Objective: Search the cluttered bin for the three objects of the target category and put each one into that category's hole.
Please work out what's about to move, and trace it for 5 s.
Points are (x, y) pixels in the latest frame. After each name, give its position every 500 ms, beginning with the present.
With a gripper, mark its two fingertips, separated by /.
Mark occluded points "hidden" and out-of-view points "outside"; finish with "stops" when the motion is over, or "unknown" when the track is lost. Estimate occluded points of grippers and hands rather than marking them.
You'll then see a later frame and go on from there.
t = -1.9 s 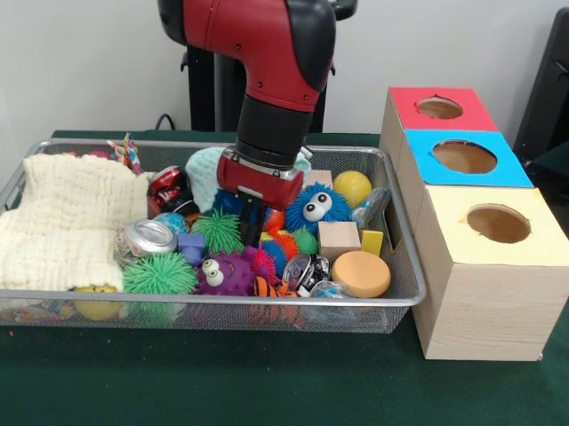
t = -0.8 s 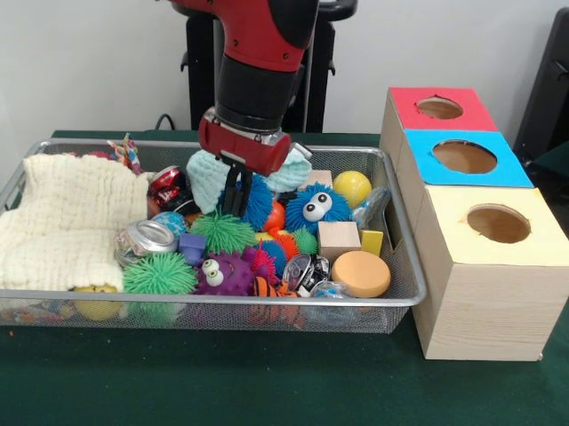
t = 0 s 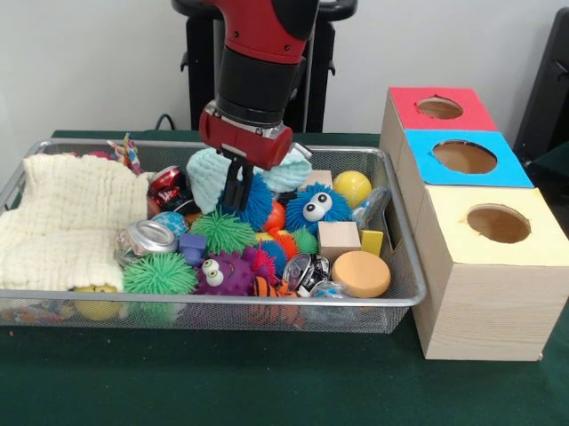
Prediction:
purple toy block: (192, 250) (192, 250) (192, 250) (187, 259) (185, 264) (196, 271) (202, 277) (197, 269) (154, 268) (144, 267) (144, 266)
purple monster ball: (226, 277) (226, 277) (226, 277) (226, 279) (227, 280) (235, 280) (238, 280) (242, 279) (235, 279) stops
orange striped tiger toy: (273, 300) (273, 300) (273, 300) (274, 300) (275, 300) (278, 301) (281, 301) (284, 302) (285, 302) (295, 302) (297, 303)
crushed clear plastic bottle: (330, 302) (330, 302) (330, 302) (330, 302) (330, 302) (333, 302) (335, 302) (337, 301) (338, 302) (346, 298) (349, 297)
gripper: (227, 205)/(227, 205) (227, 208)/(227, 208) (201, 225)/(201, 225) (171, 260)/(171, 260) (167, 266)/(167, 266) (186, 269)/(186, 269) (183, 284)/(183, 284) (200, 293)/(200, 293) (240, 307)/(240, 307) (275, 315)/(275, 315) (271, 318)/(271, 318)

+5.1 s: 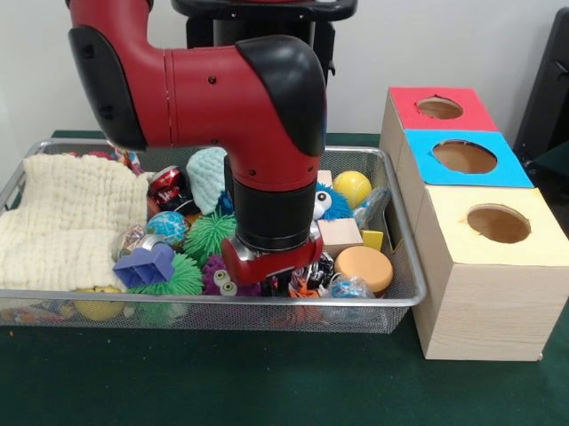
orange striped tiger toy: (297, 304) (300, 298) (299, 298) (299, 298) (300, 299) (324, 297) (322, 296) (305, 296) (300, 293) stops
crushed clear plastic bottle: (349, 297) (357, 298) (358, 298) (358, 298) (359, 298) (375, 298) stops
gripper: (271, 319)/(271, 319) (262, 325)/(262, 325) (259, 327)/(259, 327) (258, 327)/(258, 327) (259, 327)/(259, 327) (292, 322)/(292, 322) (281, 322)/(281, 322) (260, 323)/(260, 323) (255, 317)/(255, 317) (255, 314)/(255, 314) (253, 312)/(253, 312)

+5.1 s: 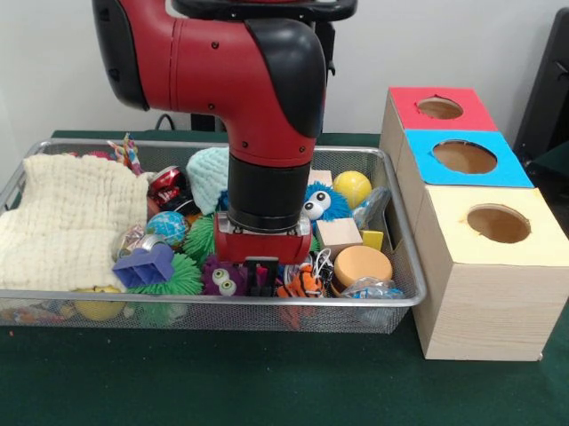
gripper: (253, 312)/(253, 312) (249, 307)/(249, 307) (243, 300)/(243, 300) (233, 272)/(233, 272) (226, 250)/(226, 250) (228, 248)/(228, 248) (228, 247)/(228, 247) (258, 258)/(258, 258) (269, 262)/(269, 262) (264, 256)/(264, 256) (259, 253)/(259, 253)

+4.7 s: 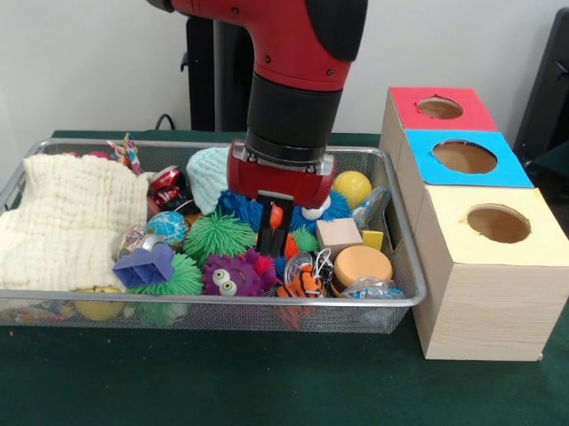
gripper: (262, 254)/(262, 254) (258, 253)/(258, 253) (275, 255)/(237, 248) (272, 254)/(234, 246) (271, 254)/(233, 246) (272, 253)/(235, 245) (277, 252)/(239, 244) (285, 251)/(247, 244) (291, 253)/(254, 246) (327, 278)/(289, 270) (341, 297)/(303, 289)

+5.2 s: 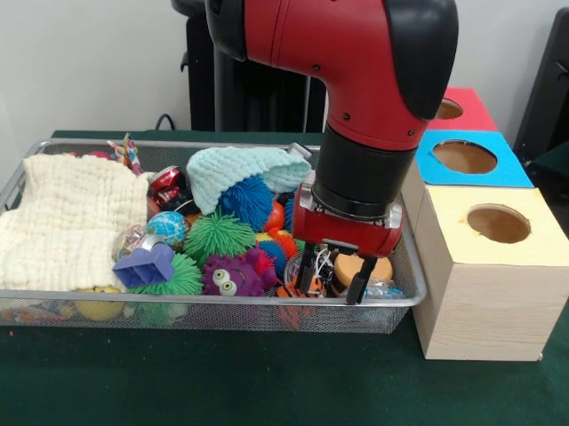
gripper: (339, 300)/(302, 293) (338, 300)/(300, 292) (326, 296)/(287, 287) (296, 292)/(255, 282) (298, 292)/(257, 283) (315, 301)/(273, 296) (325, 316)/(285, 317) (329, 323)/(289, 326) (365, 306)/(324, 304) (389, 276)/(352, 263) (352, 262)/(320, 246)

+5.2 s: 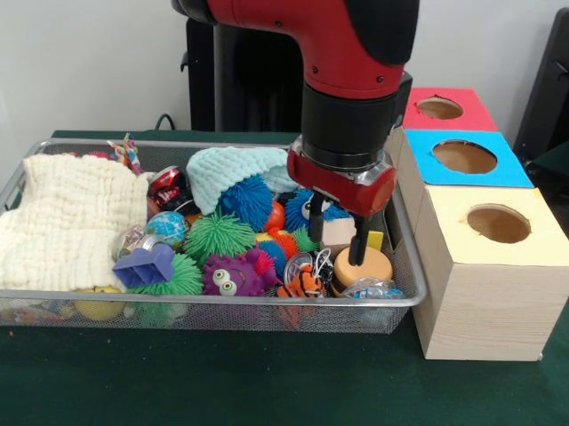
gripper: (342, 257)/(311, 241) (332, 245)/(306, 226) (329, 242)/(306, 221) (319, 254)/(297, 234) (310, 262)/(289, 242) (315, 266)/(298, 245) (307, 264)/(293, 243) (304, 268)/(291, 247) (304, 270)/(291, 249) (308, 281)/(294, 260) (306, 284)/(292, 262)

